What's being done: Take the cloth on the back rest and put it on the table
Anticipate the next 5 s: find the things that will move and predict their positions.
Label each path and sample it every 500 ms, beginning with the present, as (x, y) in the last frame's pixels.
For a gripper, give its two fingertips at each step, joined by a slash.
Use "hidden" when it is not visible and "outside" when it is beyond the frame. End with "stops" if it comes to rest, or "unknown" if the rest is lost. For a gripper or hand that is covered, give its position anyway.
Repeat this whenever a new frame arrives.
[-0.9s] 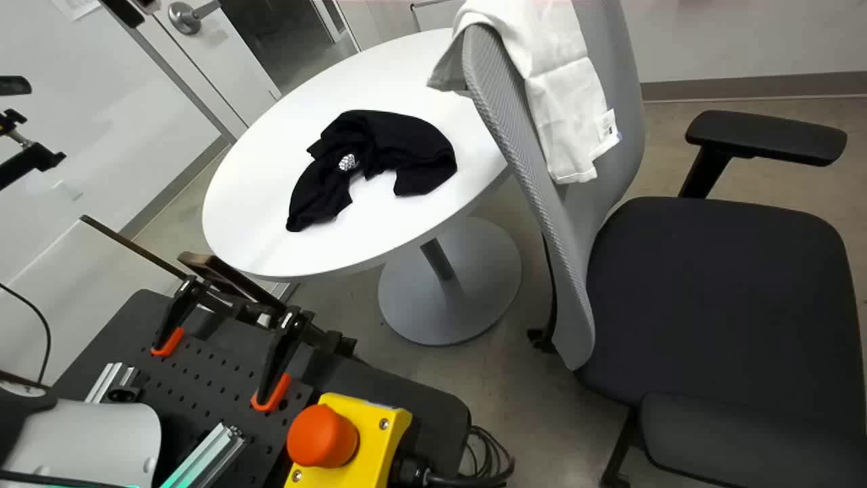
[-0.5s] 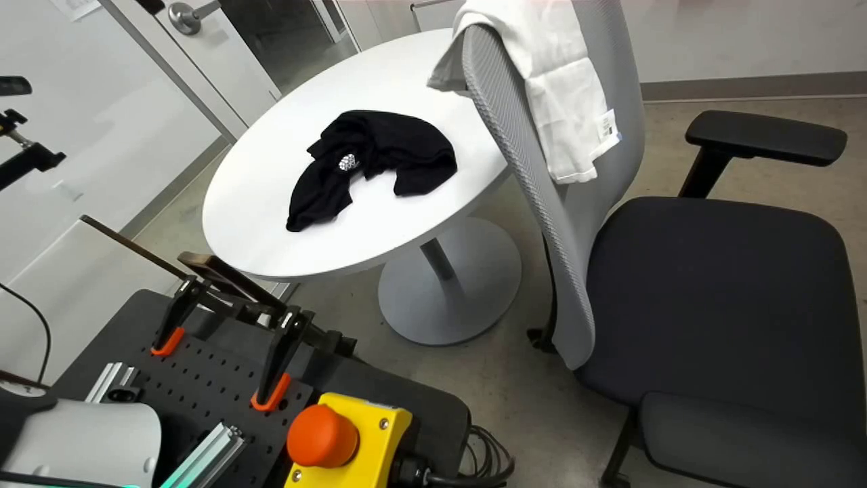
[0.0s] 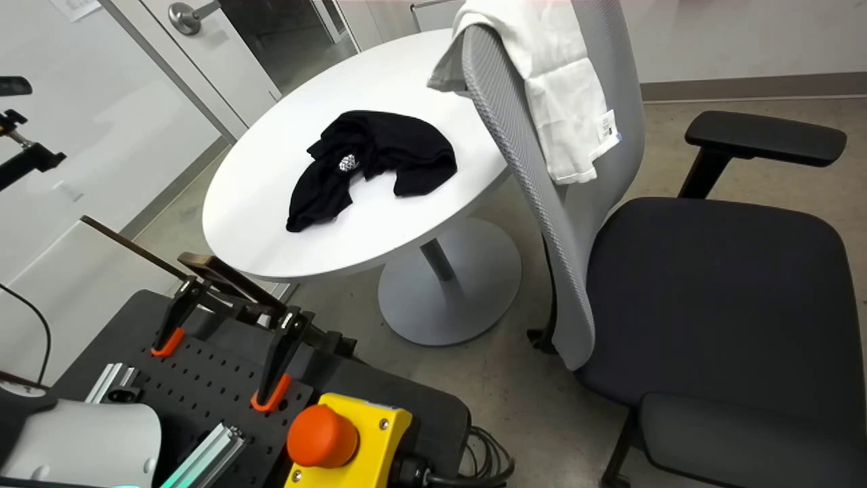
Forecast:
robot gripper: outside outside (391, 7)/(417, 0) (419, 17)/(447, 0) (441, 22)/(469, 5) (459, 24)/(486, 7) (459, 12)/(487, 3) (452, 7)/(482, 0) outside outside (431, 23)/(471, 5)

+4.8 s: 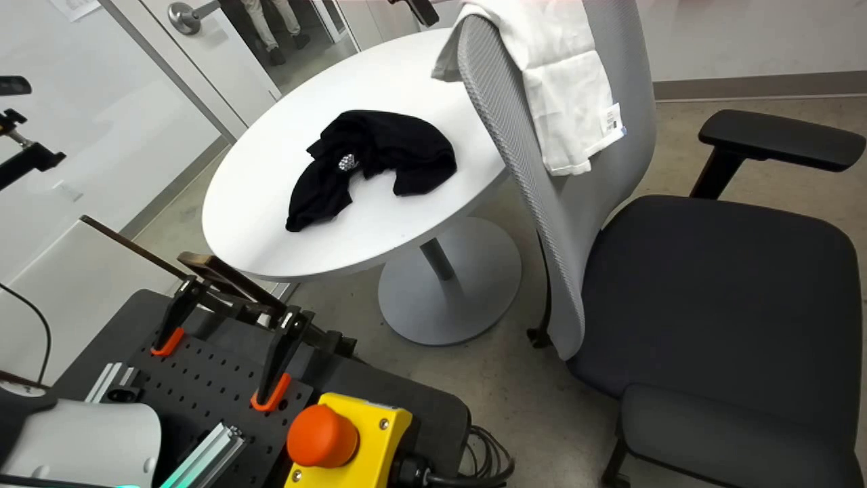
white cloth with blue stripes: (543, 72) (541, 70) (539, 68) (513, 38) (438, 10) (373, 22) (352, 60) (332, 98) (338, 133) (356, 163) (366, 170)
robot gripper: (431, 23)/(471, 5) outside outside outside outside outside outside (275, 35)/(282, 31) (300, 78)/(306, 73) (333, 137)/(339, 132) (305, 122)/(318, 120)

